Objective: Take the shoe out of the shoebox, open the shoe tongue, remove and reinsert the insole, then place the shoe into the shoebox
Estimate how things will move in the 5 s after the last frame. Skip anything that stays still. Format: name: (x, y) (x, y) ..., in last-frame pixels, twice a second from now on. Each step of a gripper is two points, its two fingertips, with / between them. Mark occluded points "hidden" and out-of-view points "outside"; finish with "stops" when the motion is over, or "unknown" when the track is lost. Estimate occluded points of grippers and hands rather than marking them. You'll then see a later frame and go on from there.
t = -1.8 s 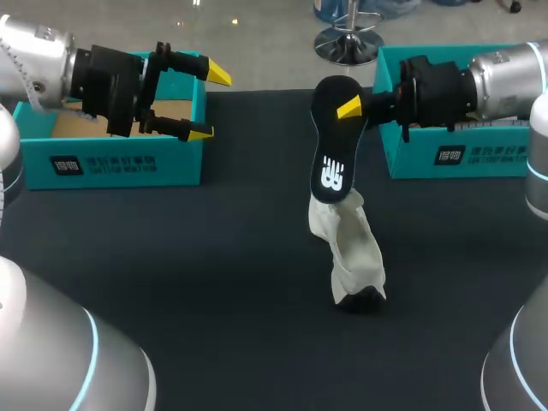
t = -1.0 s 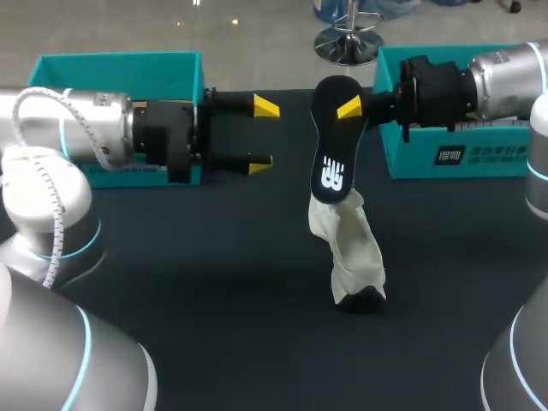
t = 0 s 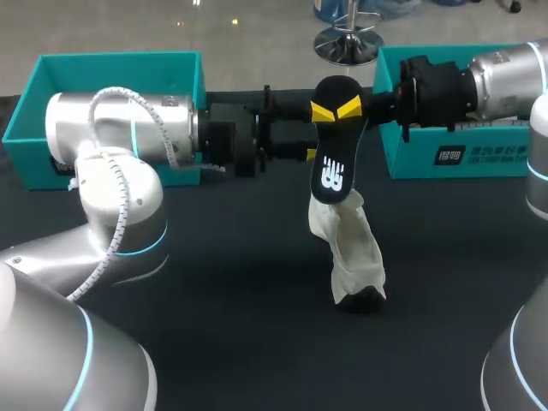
black insole: (337, 137) (337, 137) (332, 140) (320, 151) (312, 156) (310, 153) (310, 153) (310, 153) (310, 153) (315, 171) (322, 205)
robot's left gripper: (332, 118)/(328, 145) (330, 134)/(330, 136) (325, 131)/(325, 134) (311, 141)/(310, 144) (306, 145)/(305, 147) (305, 144)/(305, 147) (305, 144)/(305, 147) (305, 144)/(305, 147) (305, 144)/(305, 147) (311, 163)/(311, 165) (318, 199)/(317, 202)
robot's right gripper: (338, 116)/(338, 118) (338, 116)/(338, 119) (349, 102)/(352, 122) (378, 116)/(396, 151) (384, 116)/(415, 146) (407, 132)/(444, 146) (444, 144)/(476, 147) (454, 159)/(483, 151) stops

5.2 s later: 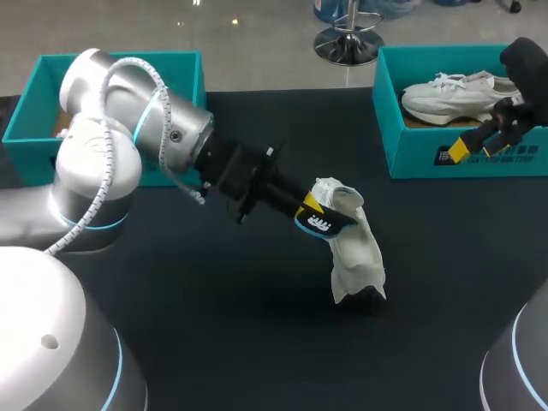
black insole: (325, 220) (336, 232) (348, 248) (357, 261) (355, 261) (362, 267) (365, 268) (365, 266) (363, 263) (361, 259) (357, 252)
robot's left gripper: (320, 214)/(319, 216) (332, 226)/(330, 228) (344, 242)/(342, 244) (350, 253)/(349, 255) (348, 254)/(347, 257) (356, 258)/(355, 260) (360, 263)/(359, 265) (355, 261)/(354, 263) (351, 252)/(350, 254) (356, 245)/(348, 261) (352, 254)/(351, 256)

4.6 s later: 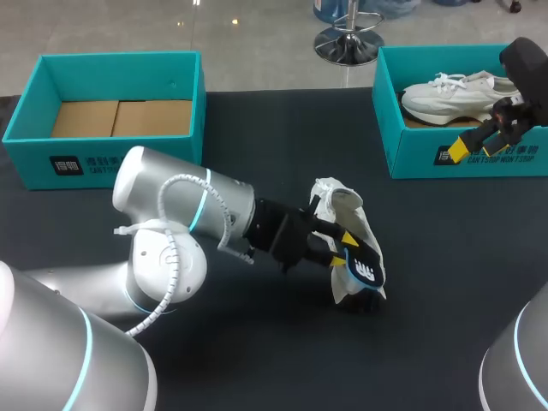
black insole: (360, 258) (356, 251) (352, 244) (355, 248) (357, 251) (353, 244) (352, 240) (351, 238) stops
robot's left gripper: (355, 246)/(348, 260) (351, 253)/(350, 255) (345, 243)/(344, 245) (348, 242)/(345, 248) (352, 250)/(350, 252) (342, 242)/(342, 243) (351, 235)/(342, 251) (349, 246)/(348, 247) (344, 239)/(343, 240) (353, 232)/(341, 253) (347, 247)/(346, 250)

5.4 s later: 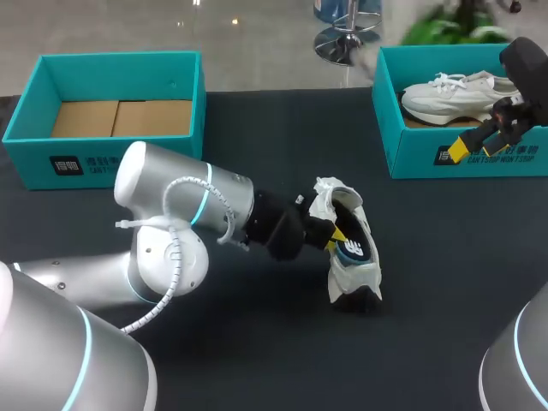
robot's left gripper: (344, 241)/(343, 242) (346, 237)/(341, 246) (350, 243)/(343, 255) (344, 243)/(343, 244) (347, 240)/(341, 250) (343, 250)/(342, 252) (346, 250)/(345, 252) (348, 245)/(344, 250) (355, 218)/(333, 251) (354, 210)/(322, 243) (356, 209)/(317, 237)

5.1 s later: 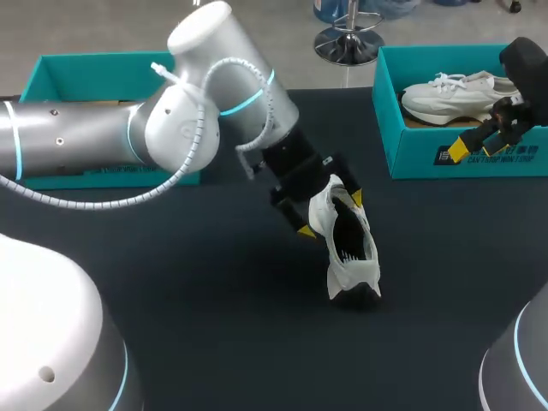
robot's left gripper: (355, 207)/(316, 234) (358, 224)/(336, 236) (354, 252)/(354, 252) (356, 267)/(355, 267) (357, 262)/(356, 262) (356, 259)/(356, 259) (353, 232)/(352, 232) (354, 235)/(350, 236) (368, 233)/(333, 241) (373, 231)/(331, 241) (376, 215)/(333, 225)

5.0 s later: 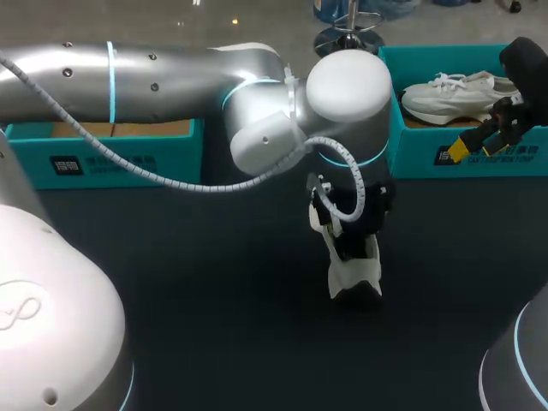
robot's left gripper: (376, 215)/(333, 225) (359, 175)/(328, 185) (339, 183)/(338, 183) (342, 220)/(341, 220) (346, 226)/(346, 226) (348, 203)/(348, 203) (358, 197)/(336, 212) (348, 195)/(319, 226) (325, 198)/(317, 236) (321, 205)/(329, 245) (345, 230)/(352, 270)

